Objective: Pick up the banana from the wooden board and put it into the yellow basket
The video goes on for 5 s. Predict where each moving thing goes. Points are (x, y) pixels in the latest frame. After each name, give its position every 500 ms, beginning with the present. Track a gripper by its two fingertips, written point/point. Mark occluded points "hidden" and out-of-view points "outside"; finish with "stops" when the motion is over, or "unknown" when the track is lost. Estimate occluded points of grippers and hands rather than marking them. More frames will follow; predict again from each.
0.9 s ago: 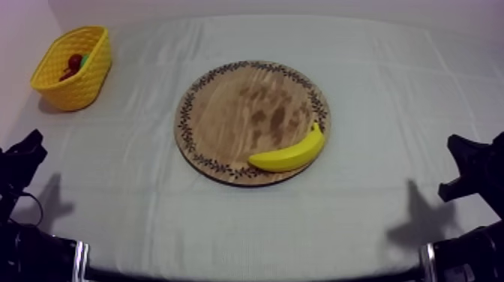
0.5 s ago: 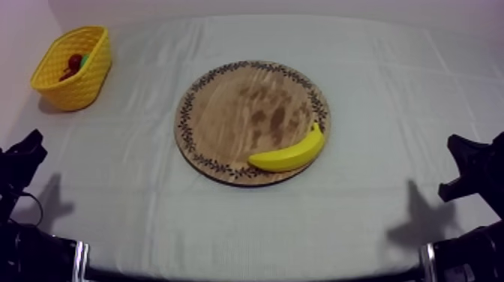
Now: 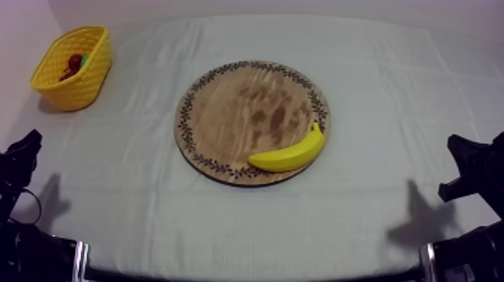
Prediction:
robot's left gripper: (37, 140)/(37, 140) (38, 138)/(38, 138) (34, 109)/(34, 109) (48, 39)/(48, 39) (143, 8)/(143, 8) (220, 50)/(221, 51) (247, 66)/(272, 90) (256, 89)/(290, 123) (268, 115)/(298, 148) (271, 130)/(298, 160) (276, 139)/(297, 164)

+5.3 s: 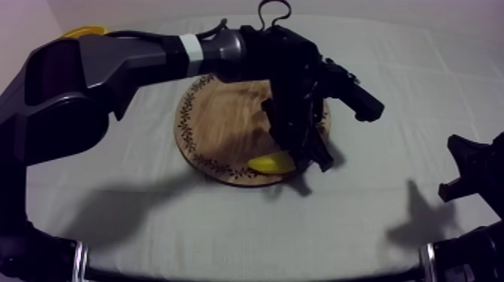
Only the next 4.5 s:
yellow banana: (291, 156) (231, 96) (170, 37) (115, 12) (70, 41) (54, 61) (59, 72) (61, 76) stops
robot's left gripper: (279, 144)/(292, 159) (280, 119)/(291, 130) (199, 12)/(213, 17) (102, 1)/(114, 3) (50, 29)/(61, 28) (32, 32)/(59, 28) (12, 18)/(34, 10) (5, 56)/(6, 55) (31, 116)/(31, 116) (46, 146)/(46, 146)

